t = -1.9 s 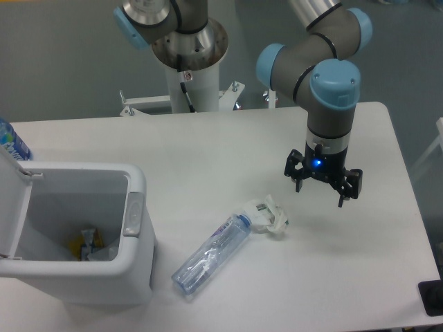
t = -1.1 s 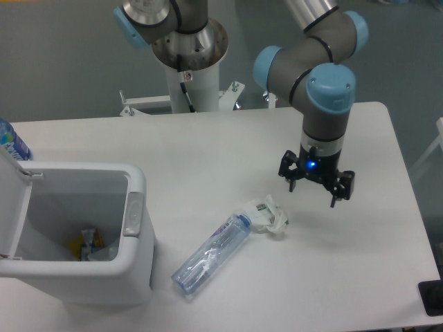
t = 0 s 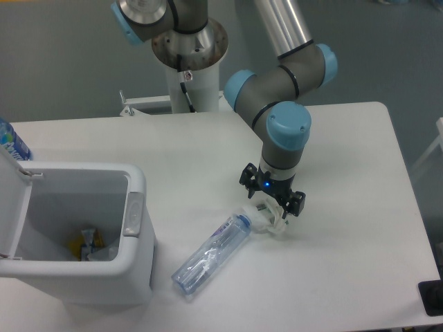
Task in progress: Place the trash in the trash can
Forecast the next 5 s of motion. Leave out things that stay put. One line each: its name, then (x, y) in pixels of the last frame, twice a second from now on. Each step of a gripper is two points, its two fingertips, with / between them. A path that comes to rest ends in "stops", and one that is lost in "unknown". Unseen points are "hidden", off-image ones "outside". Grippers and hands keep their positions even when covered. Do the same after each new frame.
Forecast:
crumpled white wrapper: (268, 215) (268, 215) (267, 216) (267, 218) (273, 220) (272, 206) (229, 198) (162, 191) (88, 197) (93, 225) (98, 240)
black two-finger gripper: (250, 199)/(284, 219) (249, 199)/(284, 219) (251, 200)/(281, 218) (257, 207)/(273, 215) (268, 211)/(273, 213) (276, 200)/(280, 203) (236, 187)/(241, 189) (172, 176)/(177, 178) (94, 175)/(108, 181) (85, 184)/(126, 204) (141, 211)/(198, 232)

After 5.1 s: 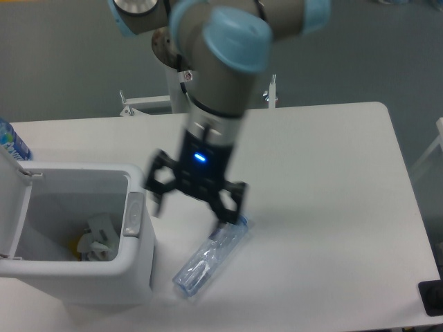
clear plastic bottle: (211, 255) (211, 255) (211, 255) (211, 255) (211, 255) (211, 255) (211, 255) (223, 254) (249, 250) (195, 217) (73, 206)
black two-finger gripper: (156, 216)/(214, 236) (211, 249)/(259, 269) (205, 263)/(247, 285) (181, 268)/(217, 291) (176, 272)/(210, 295) (179, 277)/(207, 295) (183, 282)/(203, 293) (197, 279)/(218, 289) (228, 268)/(254, 278) (168, 227)/(201, 246) (38, 205)/(65, 233)

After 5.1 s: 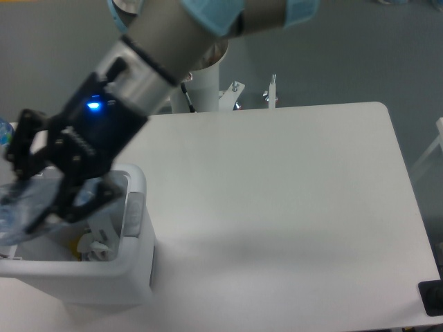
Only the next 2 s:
clear plastic bottle: (43, 205) (48, 222) (61, 244) (58, 249) (57, 252)
black two-finger gripper: (6, 202)/(31, 232) (0, 210)/(15, 250) (63, 218)/(96, 260) (203, 233)/(249, 260) (280, 242)/(334, 259)

